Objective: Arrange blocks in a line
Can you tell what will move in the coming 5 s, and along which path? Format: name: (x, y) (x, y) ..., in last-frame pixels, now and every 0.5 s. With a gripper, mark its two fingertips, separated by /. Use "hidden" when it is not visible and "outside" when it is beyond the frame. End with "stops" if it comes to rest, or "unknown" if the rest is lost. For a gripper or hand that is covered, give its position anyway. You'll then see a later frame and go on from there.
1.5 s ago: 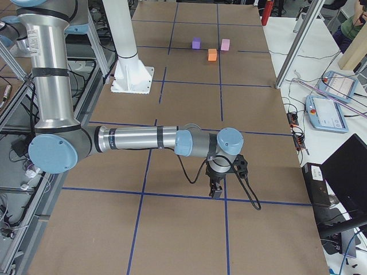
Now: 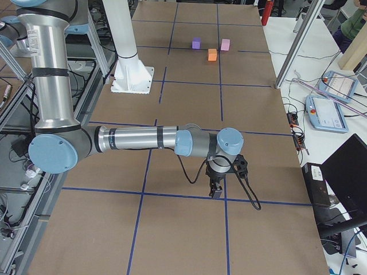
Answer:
robot's left gripper: outside outside/(201, 2) (208, 6)/(208, 10) (212, 18)/(213, 23) (211, 35)/(212, 40) (210, 43)/(211, 48) (209, 48)/(211, 54) (208, 50)/(210, 56) (207, 52)/(209, 58) stops

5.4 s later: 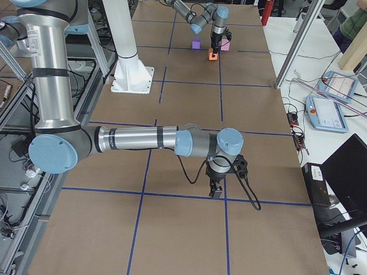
orange block: (213, 54) (216, 41) (219, 28) (216, 33) (213, 38) (212, 40) (210, 42) stops
robot's left gripper: (209, 55)/(210, 59) (214, 41)/(215, 44) (215, 30)/(216, 34) (212, 36)/(212, 40) (211, 38)/(210, 42) (208, 42)/(207, 46) (207, 43)/(206, 47) stops

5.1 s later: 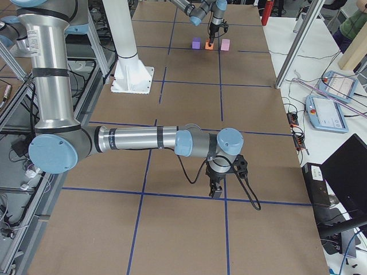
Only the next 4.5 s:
robot's left gripper: (207, 43)/(206, 48) (207, 41)/(207, 47) (208, 36)/(208, 41) (215, 22)/(215, 28) (215, 7)/(213, 13) (203, 6)/(201, 10) (199, 3)/(198, 7) outside/(200, 2) stops

